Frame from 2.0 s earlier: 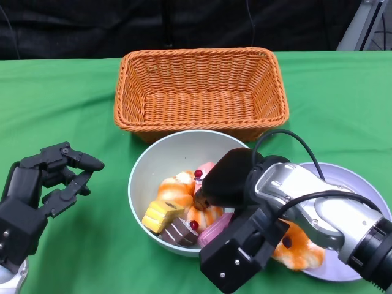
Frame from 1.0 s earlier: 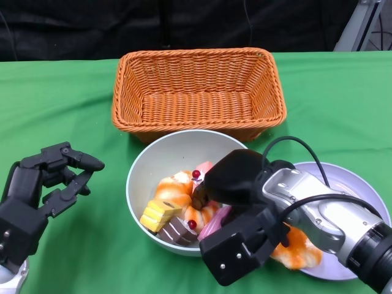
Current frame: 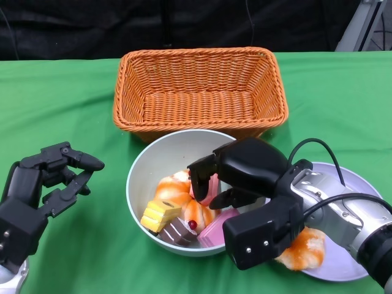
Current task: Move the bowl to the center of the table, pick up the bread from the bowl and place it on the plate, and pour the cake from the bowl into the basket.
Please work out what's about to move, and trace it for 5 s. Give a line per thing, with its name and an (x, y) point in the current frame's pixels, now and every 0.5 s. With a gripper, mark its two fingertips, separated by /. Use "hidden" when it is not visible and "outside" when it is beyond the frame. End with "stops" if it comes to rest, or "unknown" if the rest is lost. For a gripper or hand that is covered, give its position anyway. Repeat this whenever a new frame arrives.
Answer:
yellow cake slice: (160, 215) (160, 215) (160, 215) (160, 215) (160, 215) (160, 215) (160, 215) (156, 207) (151, 207) (150, 210) (153, 211)
chocolate cake slice: (178, 232) (178, 232) (178, 232) (178, 232) (178, 232) (178, 232) (177, 232) (171, 225) (164, 224) (158, 227) (161, 229)
purple cake slice: (219, 228) (219, 228) (220, 228) (220, 228) (220, 228) hidden hidden (214, 222) (215, 221) hidden hidden
left gripper: (89, 193)/(104, 166) (89, 193)/(104, 166) (89, 194)/(104, 167) (92, 190)/(105, 163) (85, 182)/(96, 153) (70, 180)/(81, 148) (64, 175)/(72, 144) (66, 173)/(73, 143) stops
right gripper: (210, 206)/(200, 200) (213, 206)/(202, 199) (197, 197)/(165, 170) (193, 208)/(157, 172) (190, 208)/(156, 168) (189, 206)/(158, 171) (185, 209)/(157, 176) (180, 206)/(150, 176) (179, 206)/(152, 179) (178, 209)/(153, 183) (181, 209)/(158, 183)

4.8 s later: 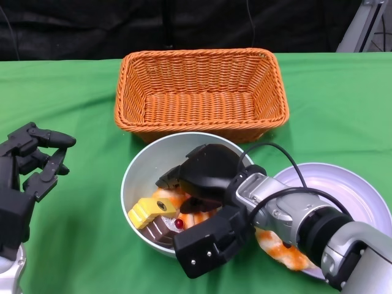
orange striped croissant bread: (184, 203) (186, 202) (188, 195) (189, 190) (189, 188) (189, 189) (189, 190) stops
yellow cake slice: (152, 212) (154, 210) (153, 202) (152, 197) (152, 196) (152, 196) (152, 196) (152, 196) (152, 198) stops
chocolate cake slice: (159, 230) (164, 228) (162, 223) stops
pink cake slice with cherry: hidden (204, 195) (206, 187) (207, 181) (207, 177) (204, 179) (200, 184) (196, 194) (200, 214) (207, 225) (204, 221)
left gripper: (68, 172)/(75, 142) (69, 171)/(76, 142) (69, 172)/(77, 142) (70, 173)/(78, 143) (70, 173)/(78, 143) (70, 174)/(77, 144) (69, 176)/(77, 146) (68, 177)/(76, 147) stops
right gripper: (181, 210)/(157, 184) (182, 206)/(159, 181) (184, 200)/(164, 178) (186, 191)/(169, 176) (187, 184)/(172, 172) (183, 185)/(168, 173) (177, 190)/(160, 178) (171, 199)/(154, 188) (173, 216)/(155, 206) (178, 228)/(154, 212) (180, 227)/(149, 189)

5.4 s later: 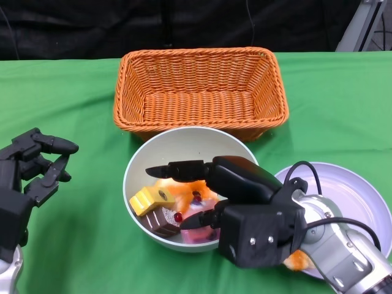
right gripper: (180, 227)/(146, 171) (179, 221)/(146, 162) (185, 211)/(153, 154) (197, 199)/(164, 147) (195, 193)/(166, 148) (194, 192)/(165, 151) (191, 195)/(163, 157) (188, 194)/(160, 154) (192, 193)/(151, 141) (198, 193)/(154, 136) (204, 193)/(159, 142)

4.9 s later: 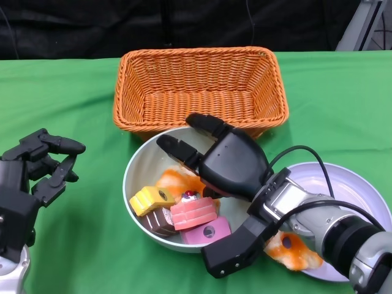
pink cake slice with cherry: (194, 212) (194, 213) (192, 214) (188, 215) (187, 215) (187, 215) (187, 215) (187, 215) (187, 215) (186, 218) (186, 220)
left gripper: (78, 179)/(85, 148) (78, 179)/(85, 148) (78, 179)/(85, 149) (78, 179)/(86, 149) (78, 179)/(86, 149) (78, 179)/(86, 149) (78, 179)/(86, 149) (78, 179)/(86, 149) (76, 178)/(84, 147) (72, 171)/(79, 140) (71, 167)/(79, 137)
right gripper: (203, 193)/(157, 140) (207, 193)/(164, 150) (205, 195)/(171, 163) (202, 197)/(177, 178) (200, 196)/(178, 181) (200, 194)/(178, 182) (190, 195)/(169, 181) (191, 195)/(160, 172) (189, 195)/(152, 162) (186, 197)/(148, 167) (185, 199)/(148, 174)

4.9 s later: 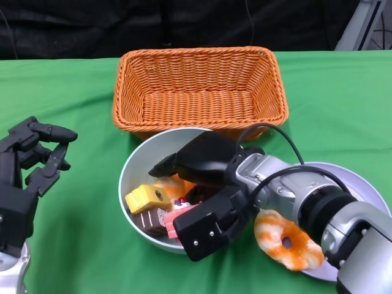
pale green bowl: (186, 190) (186, 190) (195, 203) (194, 205) (194, 206) (194, 205) (194, 203) (192, 201) (190, 194) (190, 188) (188, 186)
orange striped croissant bread: (184, 193) (184, 193) (193, 203) (193, 206) (194, 208) (194, 207) (194, 205) (194, 203) (190, 195) (188, 187) (187, 181)
ring-shaped bread: (290, 240) (290, 240) (291, 239) (290, 238) (289, 238) (289, 238) (288, 236) (287, 235) (284, 230) (284, 226) (284, 221)
yellow cake slice: (148, 198) (148, 198) (151, 207) (152, 211) (152, 213) (152, 213) (151, 213) (151, 211) (153, 206) (156, 205) (157, 203)
chocolate cake slice: (154, 221) (154, 221) (156, 233) (157, 235) (157, 236) (157, 236) (157, 235) (157, 232) (159, 227) (162, 223) (164, 222)
pink cake slice with cherry: (186, 219) (186, 221) (189, 233) (190, 234) (190, 234) (191, 233) (192, 230) (192, 227) (195, 221) (197, 216) (197, 212)
purple cake slice: (199, 232) hidden (202, 251) (202, 251) (202, 252) (202, 251) (202, 249) (203, 246) (205, 236) (207, 227) (208, 223)
left gripper: (70, 167)/(77, 136) (75, 170)/(85, 140) (77, 168)/(87, 139) (78, 169)/(87, 140) stops
right gripper: (185, 198)/(149, 173) (184, 199)/(146, 178) (190, 207)/(157, 194) (190, 210)/(156, 197) (190, 211)/(155, 199) (190, 210)/(155, 199) (190, 208)/(155, 197) (190, 205)/(156, 194) (188, 199)/(156, 186) (189, 193)/(157, 179) (189, 187)/(158, 172)

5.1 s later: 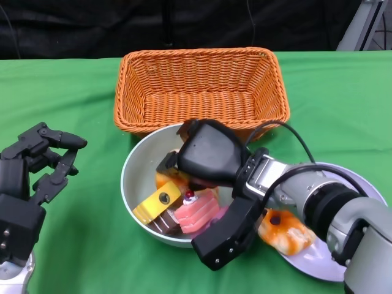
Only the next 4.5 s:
orange striped croissant bread: (187, 179) (186, 178) (183, 176) (181, 173) (177, 165) (173, 154) (169, 159) (164, 176) stops
chocolate cake slice: (165, 222) (165, 222) (165, 222) (164, 222) (163, 218) (161, 213) stops
left gripper: (77, 172)/(86, 143) (77, 172)/(85, 143) (76, 171)/(83, 143) (74, 172)/(82, 144) (74, 173)/(81, 145) (74, 173)/(81, 145) (74, 173)/(81, 144) (72, 173)/(80, 144) (70, 173)/(78, 144) (69, 173)/(77, 145)
right gripper: (189, 186)/(158, 171) (190, 181)/(158, 165) (190, 175)/(158, 159) (190, 168)/(158, 152) (188, 157)/(158, 141) (185, 143)/(156, 126) (181, 124)/(157, 109) (176, 115)/(157, 101) (177, 134)/(158, 118) (175, 150)/(153, 129)

